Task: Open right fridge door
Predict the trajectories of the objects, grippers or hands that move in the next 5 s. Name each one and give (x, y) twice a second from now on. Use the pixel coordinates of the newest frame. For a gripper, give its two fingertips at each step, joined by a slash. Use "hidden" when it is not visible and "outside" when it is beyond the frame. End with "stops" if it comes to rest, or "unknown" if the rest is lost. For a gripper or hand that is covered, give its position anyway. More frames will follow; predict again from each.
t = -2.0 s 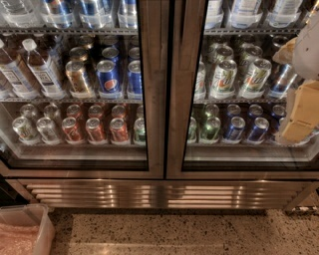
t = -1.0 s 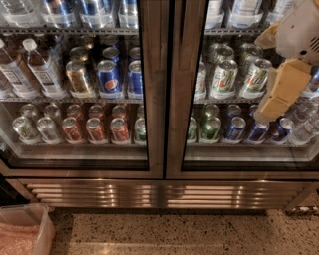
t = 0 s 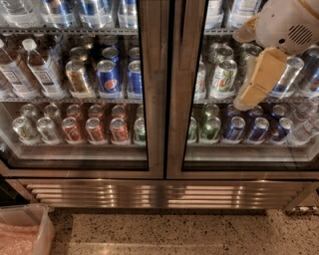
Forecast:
robot gripper: (234, 36)/(237, 106) (217, 29)/(221, 97) (209, 30)/(214, 97) (205, 34)/(212, 99) (201, 35)/(208, 100) (198, 36)/(204, 100) (197, 34)/(197, 98) (197, 34)/(198, 97) (197, 34)/(197, 95) (197, 35)/(193, 93) (197, 36)/(185, 82)

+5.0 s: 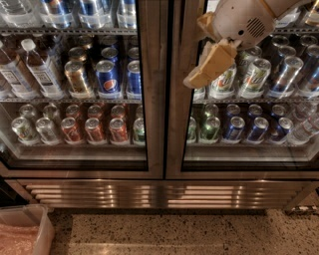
robot gripper: (197, 36)/(185, 82) (197, 37)/(183, 69) (197, 37)/(183, 62) (197, 36)/(184, 61) (197, 35)/(185, 59) (197, 34)/(186, 57) (197, 33)/(186, 55) (197, 32)/(186, 54) stops

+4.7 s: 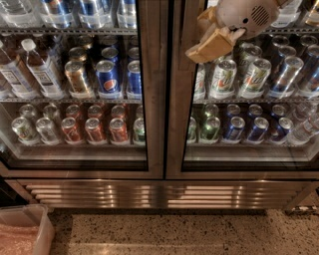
robot gripper: (197, 31)/(186, 53) (197, 31)/(186, 51) (197, 30)/(187, 50) (197, 28)/(187, 48) (197, 27)/(186, 46) (197, 25)/(185, 44) (197, 23)/(184, 42) (197, 21)/(182, 39) (198, 19)/(181, 37) (198, 17)/(181, 35) (198, 15)/(180, 33)

